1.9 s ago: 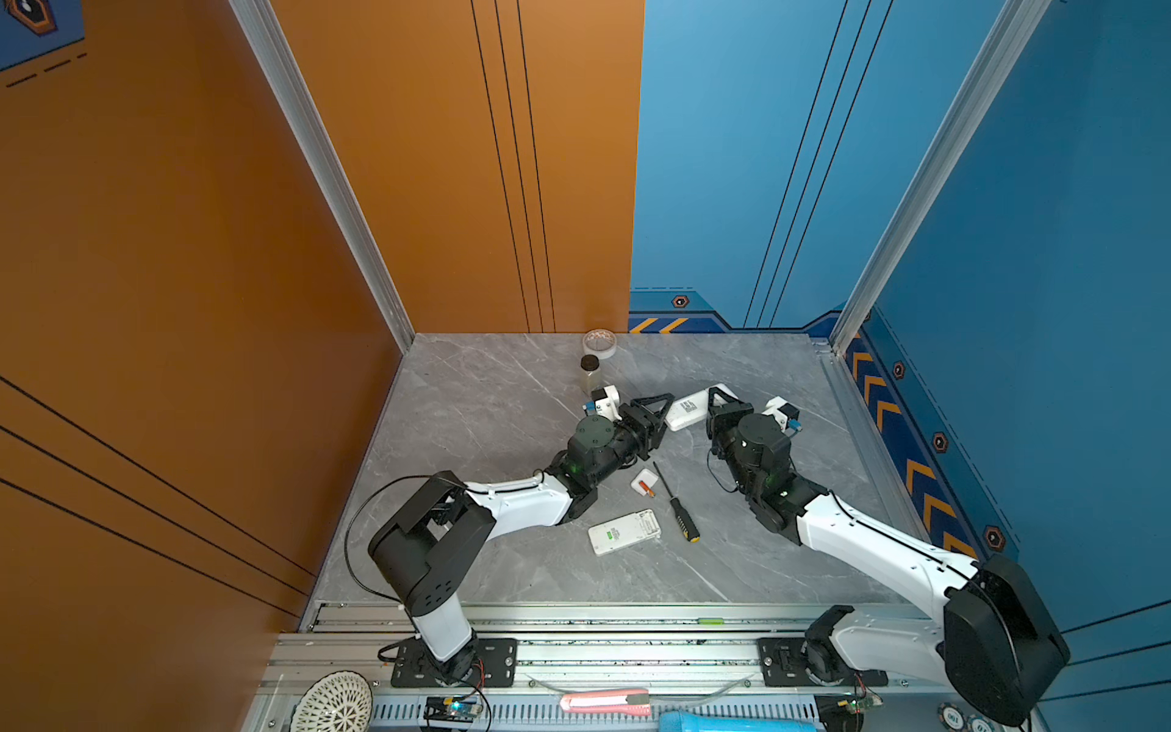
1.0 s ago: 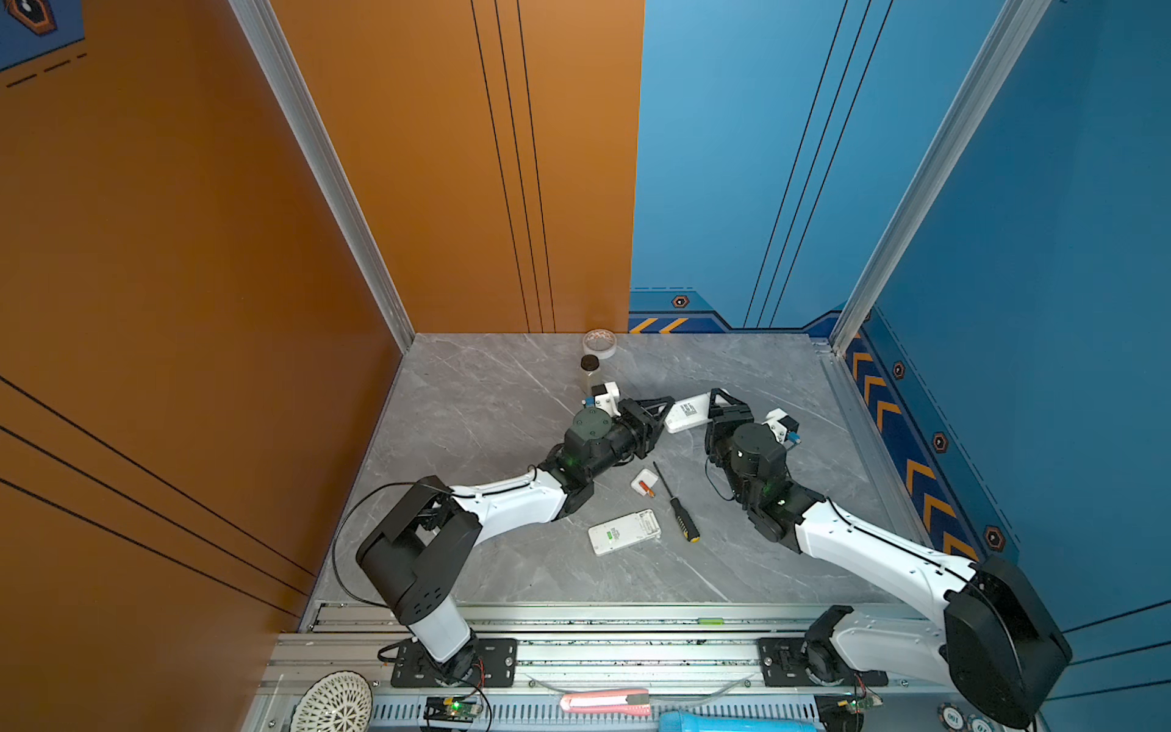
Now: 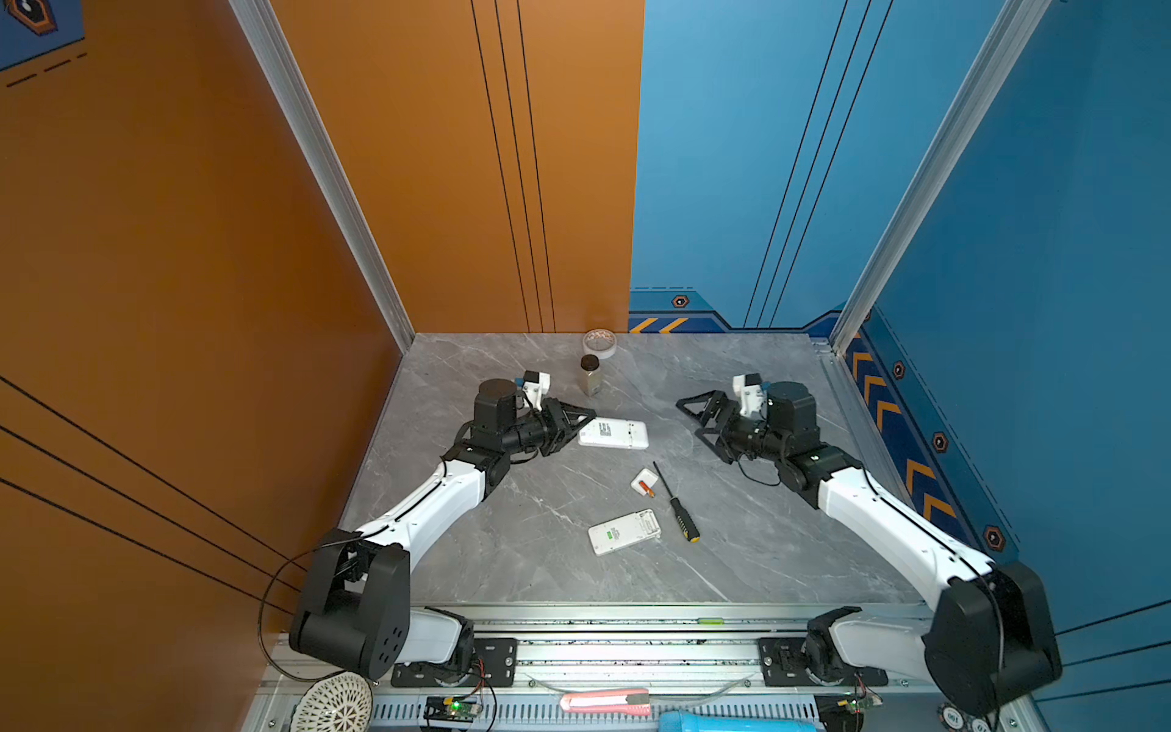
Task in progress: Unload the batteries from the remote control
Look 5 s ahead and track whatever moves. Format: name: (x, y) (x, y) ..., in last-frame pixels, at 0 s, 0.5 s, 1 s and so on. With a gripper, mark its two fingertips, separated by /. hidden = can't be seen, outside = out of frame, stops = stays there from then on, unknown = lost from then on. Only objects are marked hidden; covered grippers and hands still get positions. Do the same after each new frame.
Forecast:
white remote control with yellow batteries: (613, 434) (598, 443) (591, 443) (586, 446) (581, 450) (575, 455) (568, 463) (560, 470) (564, 480) (568, 492) (573, 503)
small white battery cover: (637, 436) (622, 448) (615, 448) (610, 453) (605, 457) (604, 461) (608, 466) (613, 470) stops
robot's left gripper: (591, 418)/(594, 414) (579, 426)/(582, 422) (572, 427)/(575, 423) (566, 433)/(569, 429) (563, 434)/(566, 430) (558, 434)/(561, 431) (550, 435)/(554, 432) (547, 452)/(551, 448) (553, 470)/(557, 466) (550, 485)/(556, 479) (506, 496)/(537, 471)
robot's right gripper: (677, 405)/(694, 432) (617, 443)/(632, 457) (614, 446)/(625, 455) (611, 447)/(619, 455) (599, 453)/(608, 463) (599, 454)/(607, 461) (601, 459)/(611, 466) (612, 449)/(632, 460) (659, 455)/(688, 465) (674, 522)/(700, 521) (684, 531)/(696, 529)

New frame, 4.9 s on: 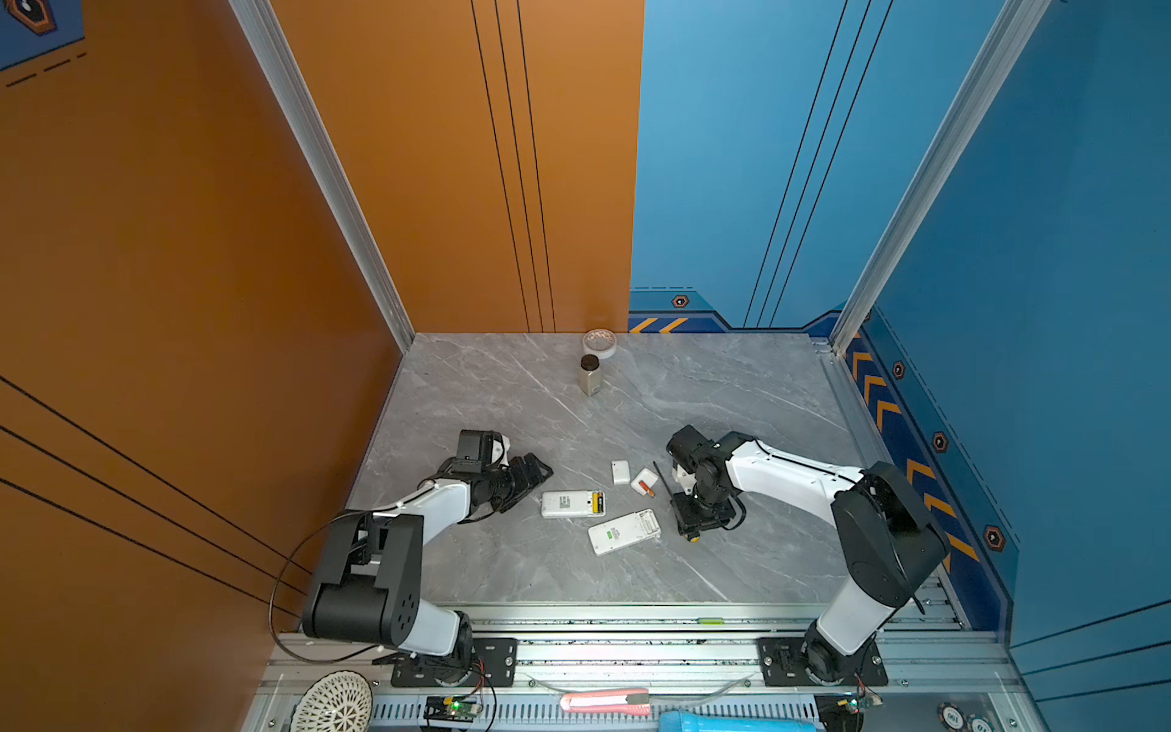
black-handled screwdriver: (679, 509) (676, 478) (662, 474) (653, 477) (644, 437) (652, 413) (660, 389) (662, 386) (663, 394) (670, 411) (675, 442)
robot's left gripper: (526, 492)/(551, 472) (542, 445)/(576, 419) (625, 460)/(645, 428) (634, 452)/(635, 450) (619, 420)/(619, 418) (620, 373)/(619, 372) (625, 372)/(624, 371) (624, 372)/(624, 371) (628, 382)/(620, 366) (521, 384)/(532, 345) (536, 452)/(571, 468)
robot's right gripper: (680, 533)/(700, 529) (688, 507)/(696, 504) (674, 500)/(682, 495) (673, 498)/(679, 492) (666, 433)/(707, 423) (642, 391)/(668, 393) (635, 388)/(655, 389) (637, 387)/(653, 388) (641, 390)/(648, 391) (675, 410)/(683, 411) (662, 449)/(671, 446)

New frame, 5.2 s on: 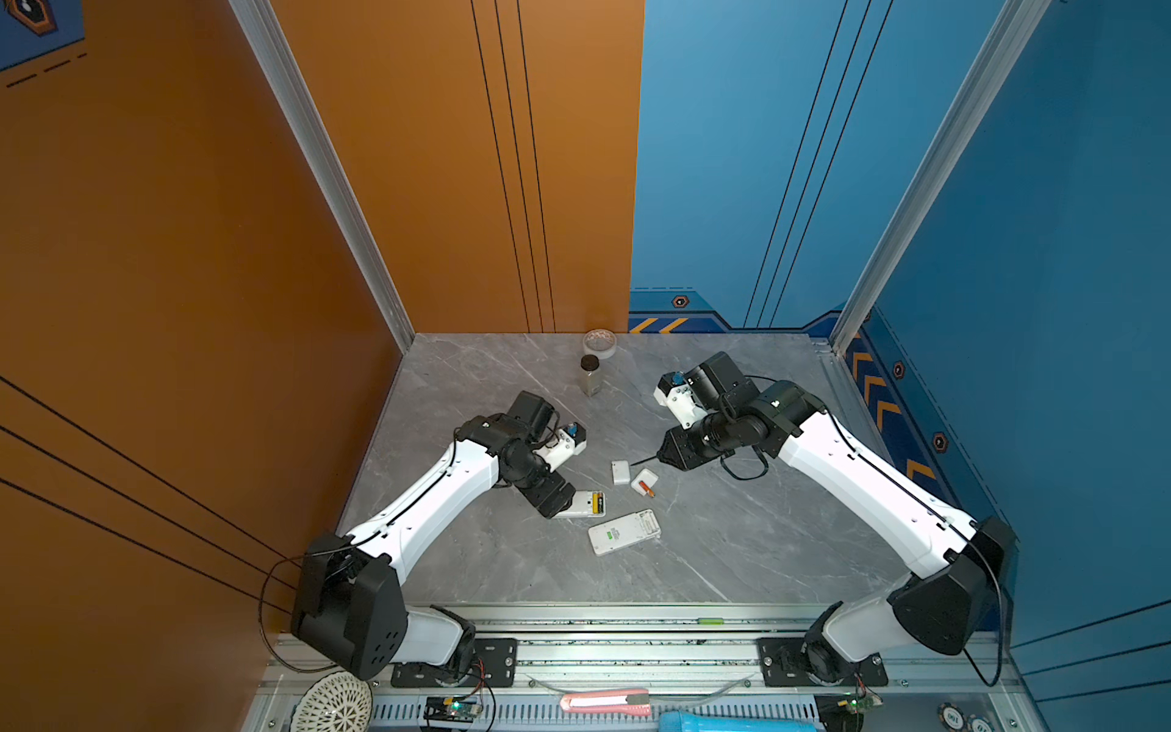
black-handled screwdriver: (671, 452) (661, 470) (661, 482) (654, 497) (643, 501) (636, 498) stops
robot's left gripper: (540, 477)/(568, 506) (530, 497)/(549, 532) (541, 497)/(553, 520) (550, 508)/(558, 523) (552, 513)/(560, 524) (554, 519)/(560, 527) stops
robot's right gripper: (660, 457)/(670, 453) (650, 476)/(660, 470) (652, 486)/(661, 481) (643, 505)/(652, 499) (635, 509)/(645, 504) (625, 501)/(635, 496) stops

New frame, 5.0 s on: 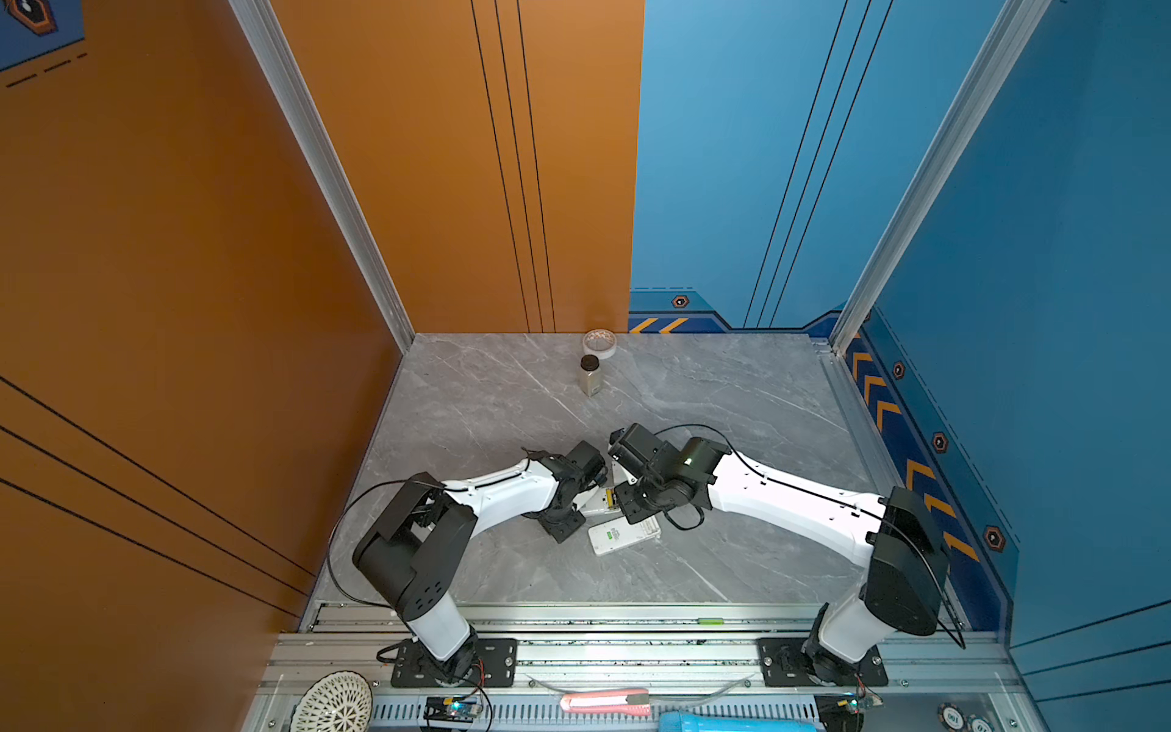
small white battery cover: (620, 472) (620, 472) (620, 472) (620, 472) (620, 467) (620, 447) stops
robot's left gripper: (556, 523)/(558, 525) (556, 523)/(558, 525) (544, 493)/(572, 527) (558, 493)/(575, 531) (567, 485)/(580, 519) stops

